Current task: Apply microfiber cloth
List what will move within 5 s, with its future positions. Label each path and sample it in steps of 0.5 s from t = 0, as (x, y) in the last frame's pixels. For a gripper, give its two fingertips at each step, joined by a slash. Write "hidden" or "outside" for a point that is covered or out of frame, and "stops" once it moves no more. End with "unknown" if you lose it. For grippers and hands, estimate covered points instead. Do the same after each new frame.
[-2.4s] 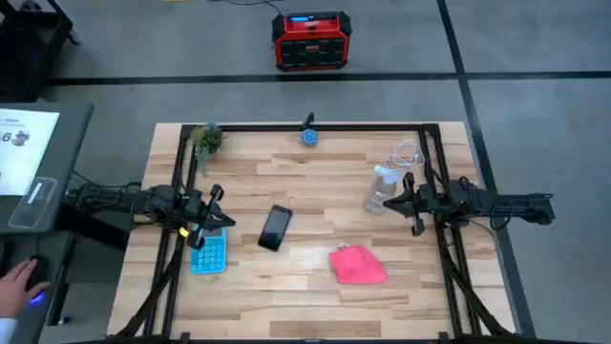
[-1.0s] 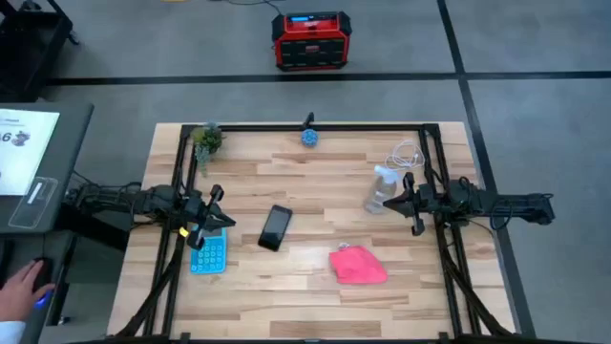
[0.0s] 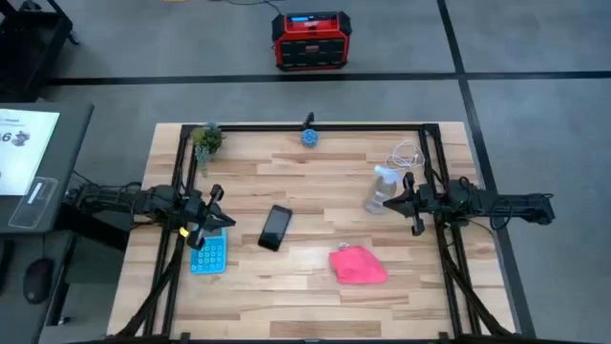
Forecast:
clear spray bottle: (381, 190) (381, 190) (381, 190) (381, 190) (380, 188) (385, 219) (394, 279) (399, 289) (404, 296) (407, 300) (409, 301)
left gripper: (235, 225)/(236, 223) (235, 225)/(236, 223) (235, 224)/(236, 222) (238, 215)/(238, 213) (240, 207)/(240, 204) stops
right gripper: (383, 203)/(383, 204) (383, 203)/(383, 204) (391, 198)/(391, 200) (400, 176)/(399, 184) (393, 164)/(389, 174) (389, 195)/(386, 205) (397, 250)/(393, 259) (402, 262)/(397, 277) (408, 271)/(402, 291) (397, 257)/(393, 280) (362, 223)/(362, 242)

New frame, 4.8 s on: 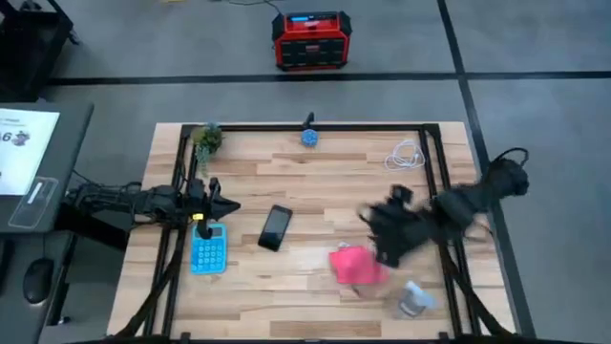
pink microfiber cloth: (357, 266) (357, 266) (356, 260) (339, 191) (333, 226) (333, 227) (333, 228) (334, 230) (335, 238) (325, 255) (324, 258)
right gripper: (369, 218)/(368, 238) (347, 232)/(348, 250) (346, 240)/(347, 248) (344, 196)/(344, 200) (331, 234)/(331, 238) (337, 221)/(336, 239) (340, 222)/(338, 239) (342, 224)/(340, 238) (340, 230)/(339, 235) (327, 239)/(328, 244) (324, 242)/(326, 252)

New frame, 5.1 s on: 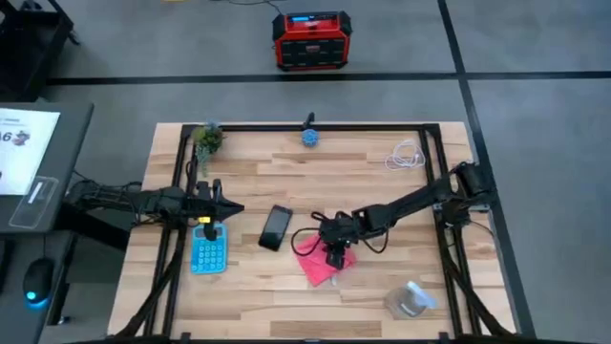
pink microfiber cloth: (325, 258) (325, 262) (327, 249) (329, 237) (331, 231) (331, 230) (331, 229) (330, 228) (329, 227) stops
left gripper: (244, 208)/(244, 206) (244, 208)/(244, 206) (244, 208)/(244, 206) (244, 208)/(244, 206) (245, 209)/(245, 207) (245, 209)/(245, 207) (246, 210)/(246, 208) (249, 210)/(249, 208) (253, 209)/(253, 207) (257, 208)/(257, 206) (261, 217)/(261, 214)
right gripper: (324, 243)/(327, 254) (320, 255)/(322, 261) (328, 245)/(329, 250) (336, 234)/(337, 239) (339, 230)/(339, 235) (338, 229)/(338, 237) (337, 229)/(337, 239) (336, 227)/(335, 239) (334, 225)/(330, 237) (332, 223)/(326, 235) (322, 220)/(317, 233)

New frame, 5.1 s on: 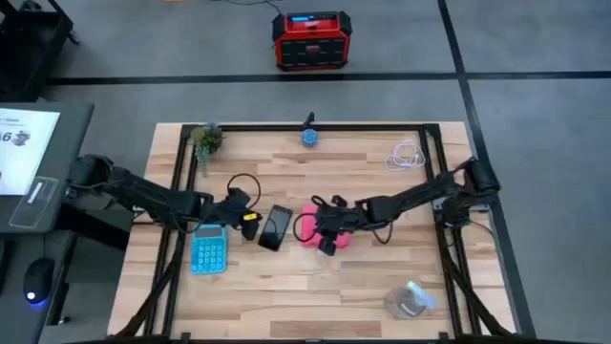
pink microfiber cloth: (326, 226) (326, 226) (326, 226) (326, 226) (326, 226) (326, 226) (326, 226) (326, 226) (326, 226) (324, 231) (320, 245)
clear spray bottle: (409, 301) (409, 301) (409, 301) (409, 301) (409, 301) (405, 303) hidden hidden (364, 280) stops
left gripper: (262, 219)/(262, 216) (263, 226)/(263, 224) (268, 233)/(268, 230) (268, 232)/(268, 229) (267, 230)/(267, 228) (267, 230)/(267, 227) (274, 230)/(273, 225) (286, 233)/(284, 225) (304, 238)/(301, 226) (308, 239)/(307, 226) (298, 240)/(298, 234)
right gripper: (320, 219)/(315, 232) (319, 216)/(316, 234) (390, 277)/(402, 292) (411, 264)/(419, 284) (416, 276)/(418, 295) (407, 287)/(406, 303) (384, 279)/(381, 292) (366, 271)/(364, 284) (375, 269)/(373, 284) (389, 247)/(385, 263) (382, 199)/(375, 215)

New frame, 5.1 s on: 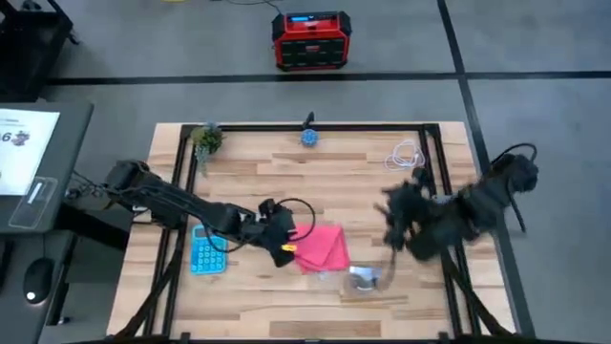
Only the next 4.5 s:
left gripper: (296, 241)/(296, 236) (294, 250)/(292, 241) (299, 264)/(302, 249) (306, 266)/(310, 252) (313, 266)/(315, 258) (313, 261)/(314, 257) (313, 261)/(314, 257) (313, 261)/(314, 257) (318, 259)/(319, 255) (332, 260)/(332, 256)
right gripper: (380, 189)/(373, 205) (378, 191)/(376, 204) (376, 207)/(374, 219) (373, 213)/(371, 225) (372, 217)/(371, 229) stops

